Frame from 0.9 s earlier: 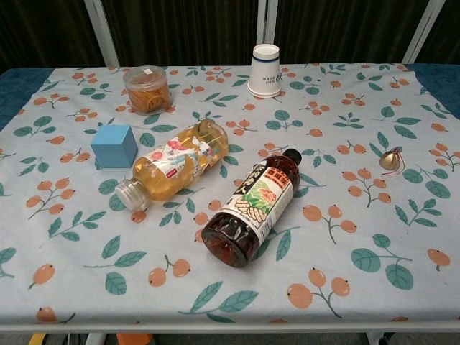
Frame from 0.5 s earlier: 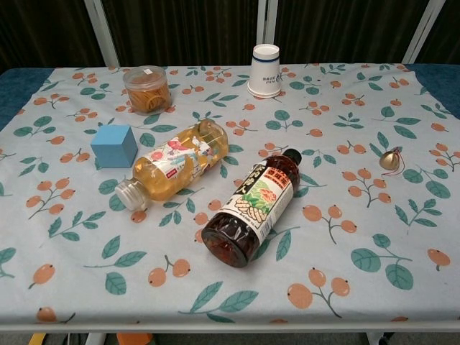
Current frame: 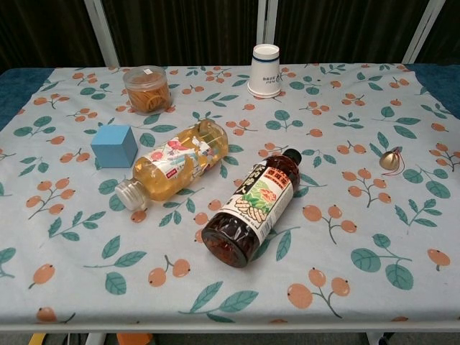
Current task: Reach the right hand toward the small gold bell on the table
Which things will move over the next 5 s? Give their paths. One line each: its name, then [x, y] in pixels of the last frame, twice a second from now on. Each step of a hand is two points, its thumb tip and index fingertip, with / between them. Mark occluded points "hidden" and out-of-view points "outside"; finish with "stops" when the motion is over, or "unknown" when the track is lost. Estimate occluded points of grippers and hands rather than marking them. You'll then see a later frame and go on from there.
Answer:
small gold bell with red string: [390, 160] [390, 160] [390, 160] [390, 160] [390, 160] [390, 160] [394, 154] [408, 133] [417, 117] [413, 135] [403, 151]
black and silver robot hand: outside [415, 162]/[373, 102] [406, 157]/[377, 125] [400, 154]/[382, 141] [398, 153]/[388, 145] [398, 152]/[392, 147] [402, 146]/[399, 143] [416, 126]/[412, 122] [425, 110]/[421, 106] [421, 126]/[418, 122] [412, 144]/[409, 140]

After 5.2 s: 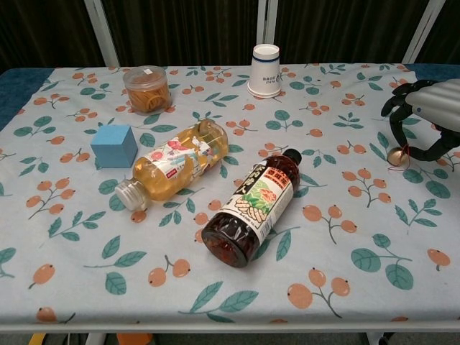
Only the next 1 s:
black and silver robot hand: [408, 149]/[404, 146] [411, 152]/[399, 144] [427, 158]/[391, 99]

